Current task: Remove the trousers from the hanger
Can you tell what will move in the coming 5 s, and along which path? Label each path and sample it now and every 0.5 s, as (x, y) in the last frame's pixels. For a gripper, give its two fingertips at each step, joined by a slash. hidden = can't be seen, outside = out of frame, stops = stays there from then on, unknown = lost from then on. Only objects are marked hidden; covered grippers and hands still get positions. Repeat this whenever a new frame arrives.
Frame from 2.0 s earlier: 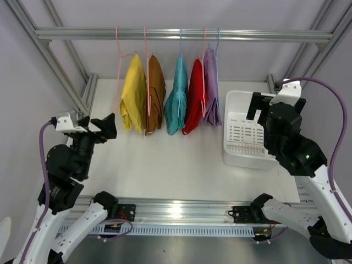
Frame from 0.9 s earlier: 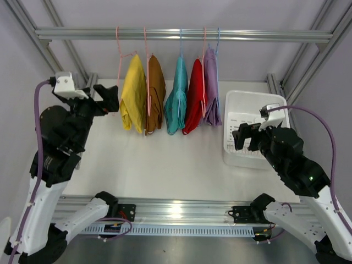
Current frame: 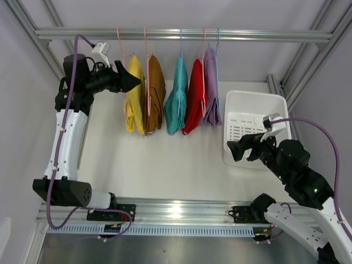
yellow trousers: (135, 96) (136, 96) (138, 93) (141, 88) (137, 88) (134, 87) (129, 94) (122, 122) (111, 130) stops
pink wire hanger: (127, 73) (127, 73) (129, 72) (130, 70) (125, 68) (121, 65) (114, 73) (105, 104) (97, 113) (93, 117) (94, 118)
robot's left gripper: (130, 79)/(140, 81) (139, 84)/(147, 84) (143, 84)/(143, 84) (140, 82)/(140, 82) (132, 78)/(132, 78) (130, 69)/(130, 69) (119, 81)/(119, 81) (109, 109)/(109, 109) (103, 117)/(103, 117) (97, 122)/(97, 122) (98, 122)/(98, 122)
robot's right gripper: (228, 141)/(248, 135) (226, 143)/(245, 137) (226, 144)/(245, 139) (224, 144)/(243, 139) (223, 143)/(241, 139) (222, 144)/(241, 139) (223, 147)/(241, 142) (216, 138)/(234, 131) (148, 142)/(165, 122) (140, 171)/(152, 152) (126, 157)/(136, 146)

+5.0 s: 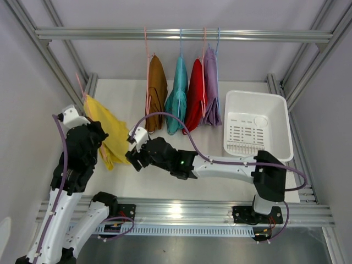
yellow trousers: (109, 132) (110, 132) (111, 133) (112, 133) (112, 133) (113, 133) (113, 133) (121, 135) (126, 142) (129, 150) (129, 150)
pink wire hanger: (94, 118) (95, 118) (97, 118) (98, 118) (99, 118) (100, 118) (100, 118) (102, 115) (106, 113) (108, 115) (109, 115)
robot's left gripper: (98, 122)/(98, 122) (99, 122)/(99, 122) (102, 121)/(102, 121) (103, 121)/(103, 121) (104, 121)/(104, 121) (105, 121)/(105, 121) (105, 121)/(105, 121) (106, 121)/(106, 121) (108, 120)/(108, 120) (110, 122)/(110, 122) (110, 123)/(110, 123)
robot's right gripper: (127, 158)/(137, 146) (114, 151)/(124, 140) (108, 150)/(118, 138) (108, 138)/(118, 128) (106, 138)/(115, 130) (107, 134)/(111, 131) (109, 133)/(111, 131) (115, 133)/(116, 132) (120, 140)/(122, 138) (123, 150)/(125, 148) (121, 149)/(121, 149)

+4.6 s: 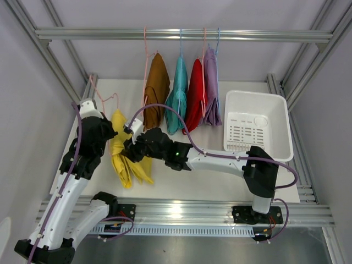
yellow trousers: (129, 151) (129, 150) (130, 148) (132, 144) (133, 139) (134, 134) (146, 123) (158, 111) (187, 110) (218, 111) (258, 114)
pink wire hanger: (108, 115) (109, 115) (110, 116) (112, 114) (115, 111) (117, 108) (121, 109) (126, 111) (128, 111) stops
robot's left gripper: (110, 122)/(110, 122) (111, 123)/(111, 123) (112, 123)/(112, 123) (113, 121)/(113, 121) (115, 121)/(115, 121) (117, 117)/(117, 117) (121, 117)/(121, 117) (125, 119)/(125, 119) (128, 120)/(128, 120) stops
robot's right gripper: (121, 153)/(125, 147) (121, 148)/(121, 148) (125, 145)/(125, 145) (130, 138)/(130, 138) (136, 135)/(136, 135) (136, 118)/(136, 118) (134, 103)/(134, 103) (162, 88)/(162, 88) (208, 80)/(208, 80) (249, 87)/(249, 87) (293, 89)/(293, 89)

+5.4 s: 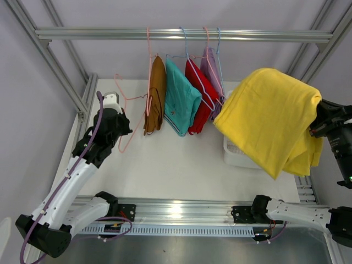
yellow trousers: (271, 120) (305, 131) (299, 141) (292, 137) (284, 133) (274, 128) (260, 126) (252, 123) (250, 123) (249, 124) (250, 126)
pink wire hanger: (130, 111) (131, 112) (134, 113) (135, 114) (136, 114) (137, 115) (139, 116) (143, 118) stops
robot's left gripper: (128, 121)/(128, 121) (129, 121)/(129, 121) (132, 122)/(132, 122) (134, 123)/(134, 123) (135, 123)/(135, 123) (137, 124)/(137, 124) (139, 124)/(139, 124) (144, 127)/(144, 127) stops
robot's right gripper: (313, 95)/(313, 95) (336, 105)/(336, 105) (325, 116)/(325, 116) (323, 112)/(323, 112) (308, 102)/(308, 102) (295, 104)/(295, 104) (274, 104)/(274, 104) (243, 94)/(264, 99) (257, 78)/(277, 86) (256, 97)/(256, 97) (241, 116)/(241, 116)

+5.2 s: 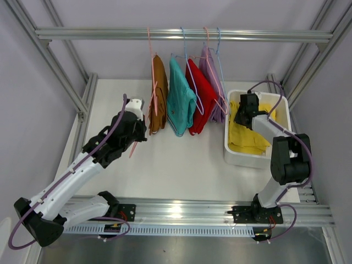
pink wire hanger: (145, 119) (146, 120) (146, 120) (146, 120) (146, 120) (146, 120) (145, 120) (143, 119) (139, 109) (134, 98) (129, 89)
robot's left gripper: (146, 128)/(146, 128) (145, 128)/(145, 128) (146, 128)/(146, 128) (146, 129)/(146, 129) (146, 128)/(146, 128) (146, 128)/(146, 128) (146, 128)/(146, 128) (143, 128)/(143, 128) (136, 125)/(136, 125) (135, 107)/(135, 107) (129, 100)/(129, 100)
robot's right gripper: (240, 120)/(240, 120) (239, 123)/(239, 123) (243, 117)/(243, 117) (263, 114)/(263, 114) (261, 122)/(261, 122) (255, 123)/(255, 123) (250, 132)/(250, 132) (252, 123)/(252, 123) (248, 126)/(248, 126) (244, 124)/(244, 124) (244, 126)/(244, 126)

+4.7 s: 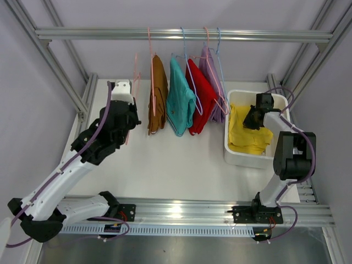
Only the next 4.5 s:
pink wire hanger: (134, 97) (126, 84) (129, 68) (133, 65) (134, 69) stops
robot's left gripper: (134, 106)/(134, 106) (127, 95)/(127, 95) (131, 79)/(131, 79) (135, 76)/(135, 76) (135, 85)/(137, 85) (125, 89)/(131, 88) (135, 74)/(143, 75) (152, 79)/(159, 79) (158, 79)/(163, 78) (164, 79)/(168, 78)
robot's right gripper: (245, 126)/(245, 126) (244, 126)/(244, 126) (239, 128)/(239, 128) stops

